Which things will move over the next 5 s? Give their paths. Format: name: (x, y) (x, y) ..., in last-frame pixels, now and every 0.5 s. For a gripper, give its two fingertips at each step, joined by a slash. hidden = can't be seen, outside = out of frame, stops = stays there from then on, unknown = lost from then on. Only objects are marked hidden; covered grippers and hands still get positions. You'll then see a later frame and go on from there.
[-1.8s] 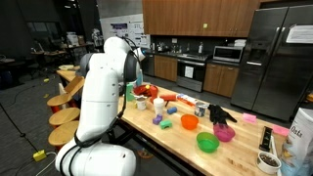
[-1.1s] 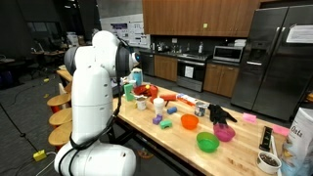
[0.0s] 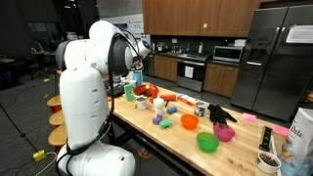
gripper: (122, 77)/(125, 69) (118, 83)/(121, 75) (120, 86)/(124, 78) (119, 86)/(125, 81) (116, 77)/(122, 77) (119, 72)/(125, 74) (125, 73)/(134, 76) (131, 74)/(141, 77) (139, 78)/(151, 80) (154, 86)/(165, 88) (153, 86)/(164, 88)

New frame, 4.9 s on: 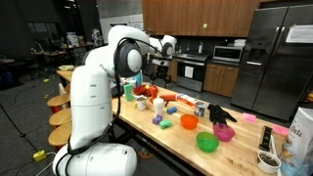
gripper: (153, 86)/(164, 88) (153, 86)/(164, 88) (153, 86)/(164, 88) (153, 89)/(164, 92) (153, 90)/(164, 94) (152, 90)/(162, 95) (151, 91)/(161, 95) (149, 92)/(159, 96) (149, 93)/(158, 97) (148, 93)/(157, 98) (147, 94)/(156, 99)

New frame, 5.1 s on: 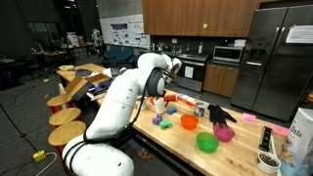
white plastic cup: (159, 106) (154, 106) (150, 106) (148, 107) (147, 108) stops
gripper: (147, 94)/(156, 99) (146, 94)/(153, 100) (146, 97)/(149, 100) (147, 98)/(147, 98) (148, 98)/(148, 98) (149, 94)/(153, 98) (148, 94)/(155, 100) (147, 95)/(156, 102) (147, 96)/(156, 102) (151, 98)/(161, 104) (149, 95)/(159, 99)

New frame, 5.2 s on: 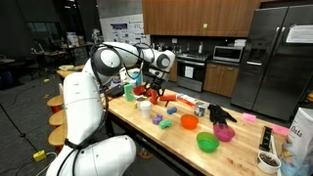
white plastic cup: (145, 110) (143, 109) (142, 109) (140, 109) (132, 105) (122, 111) (117, 114) hidden hidden hidden hidden
gripper: (145, 95)/(156, 100) (139, 98)/(148, 105) (138, 99)/(146, 108) (139, 102)/(142, 107) (141, 105)/(141, 105) (142, 104)/(142, 104) (143, 99)/(146, 102) (144, 93)/(151, 101) (147, 93)/(156, 100) (146, 96)/(156, 101) (146, 97)/(156, 102)

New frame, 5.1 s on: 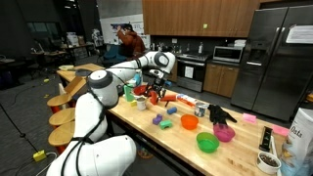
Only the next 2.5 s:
gripper: (146, 97)/(156, 102) (151, 95)/(162, 98) (155, 91)/(166, 91) (157, 92)/(167, 91) (157, 92)/(166, 90) (156, 91)/(165, 89)

